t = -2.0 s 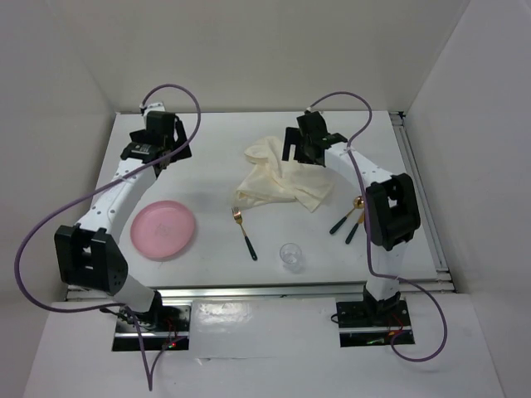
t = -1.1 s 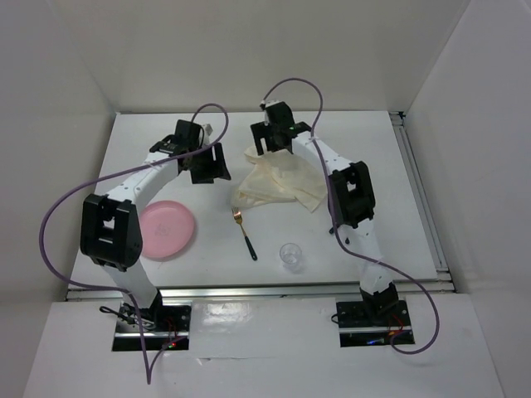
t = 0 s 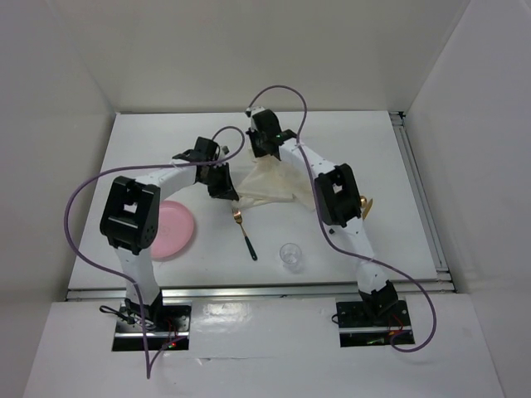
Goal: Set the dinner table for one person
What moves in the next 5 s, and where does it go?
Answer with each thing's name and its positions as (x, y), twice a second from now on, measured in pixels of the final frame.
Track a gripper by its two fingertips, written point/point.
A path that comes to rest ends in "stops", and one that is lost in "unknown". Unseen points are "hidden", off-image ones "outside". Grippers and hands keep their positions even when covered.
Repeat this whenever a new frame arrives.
cream cloth placemat: (280, 177) (268, 138) (254, 146) (267, 127) (269, 159) (269, 166) (269, 166) (268, 163) (271, 146) (279, 138) (280, 136)
robot's left gripper: (237, 198)/(237, 198) (219, 136)/(219, 136) (199, 122)/(199, 122) (209, 99)/(209, 99) (180, 134)/(194, 120) (225, 171)/(228, 169) (218, 174)/(227, 169) (218, 175)/(225, 171) (222, 166)/(226, 162) (238, 160)/(239, 160) (242, 166)/(250, 157)
robot's right gripper: (257, 150)/(257, 150) (307, 87)/(307, 87) (323, 103)/(323, 103) (337, 65)/(337, 65) (326, 137)/(347, 140) (309, 163)/(326, 168) (293, 197)/(310, 207) (291, 199)/(291, 199) (304, 135)/(304, 135) (303, 104)/(303, 104) (307, 102)/(307, 102)

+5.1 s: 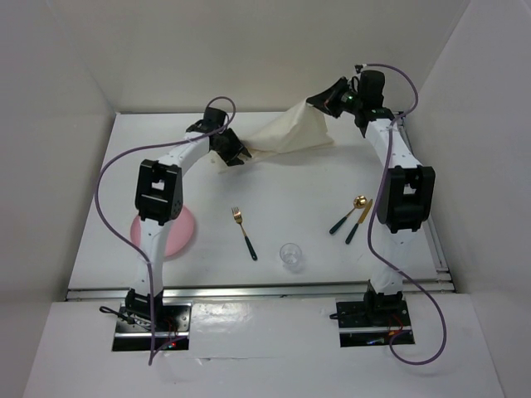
cream cloth placemat: (280, 136) (281, 136) (281, 136) (275, 139) (266, 147) (264, 160) (264, 167) (264, 172) stops
robot's left gripper: (243, 163)/(250, 156) (246, 159)/(254, 151) (251, 159)/(251, 159) (232, 135)/(232, 135) (187, 105)/(187, 105) (167, 109)/(167, 109) (195, 114)/(208, 103) (187, 146)/(196, 140) (187, 200)/(202, 195) (197, 173)/(209, 169) (201, 189)/(211, 184)
robot's right gripper: (309, 101)/(309, 101) (309, 101)/(309, 101) (313, 102)/(313, 102) (327, 105)/(327, 105) (342, 103)/(342, 103) (353, 109)/(353, 109) (324, 119)/(330, 124) (328, 151)/(338, 159) (328, 187)/(341, 195) (296, 178)/(304, 181) (292, 178)/(300, 181)

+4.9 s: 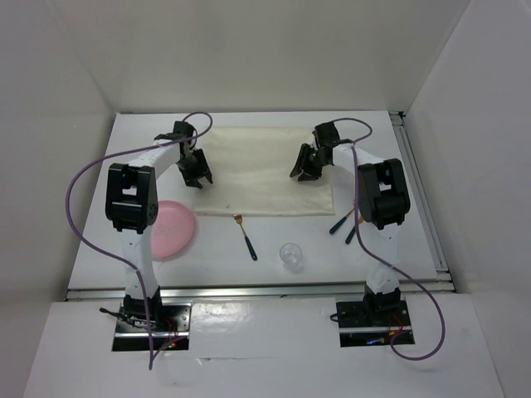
pink plate: (163, 229) (163, 229) (163, 229) (163, 229) (160, 227) (175, 191) (232, 174) (252, 170) (263, 169) stops
robot's left gripper: (201, 187)/(212, 182) (192, 190)/(210, 183) (147, 220)/(163, 203) (180, 231)/(201, 223) (185, 230)/(185, 230) (202, 171)/(202, 171) (257, 165)/(257, 165) (280, 162)/(280, 162) (278, 166)/(296, 165) (262, 157)/(285, 155) (244, 155)/(268, 153)
robot's right gripper: (291, 176)/(299, 180) (289, 178)/(303, 183) (287, 149)/(304, 155) (287, 154)/(304, 160) (288, 154)/(305, 161) (294, 153)/(311, 160) (338, 156)/(355, 167) (337, 171)/(354, 183) (341, 201)/(355, 213) (342, 215)/(352, 225) (344, 219)/(344, 219)

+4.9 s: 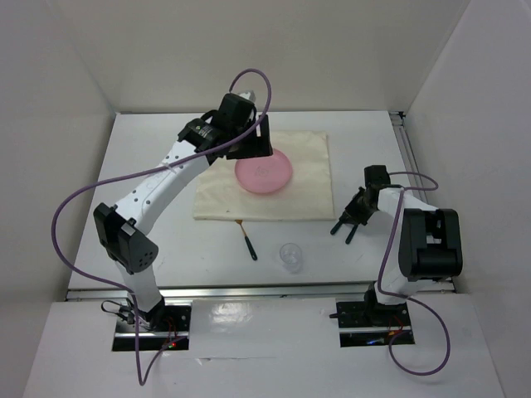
gold spoon with dark handle: (348, 215) (339, 190) (303, 180) (301, 184) stops
gold knife with dark handle: (359, 221) (359, 221) (359, 221) (359, 221) (359, 221) (359, 221) (360, 203) (324, 184) (314, 181) stops
robot's left gripper: (248, 154)/(271, 151) (218, 162)/(241, 156) (214, 175)/(236, 169) (213, 174)/(234, 168) (213, 174)/(235, 168) (213, 174)/(234, 168) (213, 175)/(234, 169) (211, 175)/(232, 170) (210, 177)/(232, 171) (210, 171)/(231, 165) (208, 168)/(229, 163)
robot's right gripper: (343, 219)/(344, 220) (333, 182)/(334, 183) (301, 186)/(303, 186) (299, 191)/(304, 192) (324, 193)/(341, 199) (347, 228)/(361, 239) (353, 222)/(356, 225) (315, 188)/(318, 189) (307, 193)/(321, 195) (298, 209)/(317, 210) (290, 253)/(306, 253)

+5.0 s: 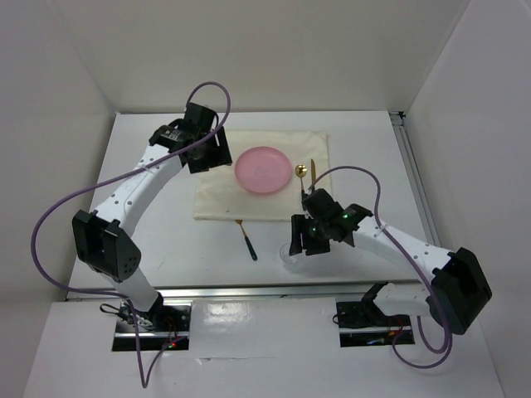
gold fork with dark handle: (245, 234) (245, 234) (245, 234) (245, 234) (245, 234) (244, 235) (231, 244) (221, 209) (218, 173) (219, 177) (219, 177)
clear drinking glass: (291, 256) (290, 251) (298, 141) (310, 139) stops
robot's left gripper: (208, 168)/(229, 163) (208, 169)/(229, 163) (217, 184)/(241, 179) (241, 231)/(265, 231) (238, 241)/(262, 239) (243, 246)/(249, 244) (229, 255)/(229, 255) (220, 211)/(220, 211) (221, 178)/(221, 178) (213, 189)/(226, 188) (206, 161)/(228, 159)
robot's right gripper: (290, 253)/(306, 253) (300, 247)/(300, 247) (307, 141)/(307, 141) (318, 142)/(318, 142) (307, 138)/(325, 144) (307, 104)/(329, 111) (309, 107)/(332, 114) (314, 124)/(338, 130) (322, 156)/(348, 165) (329, 162)/(355, 171) (330, 169)/(355, 180)

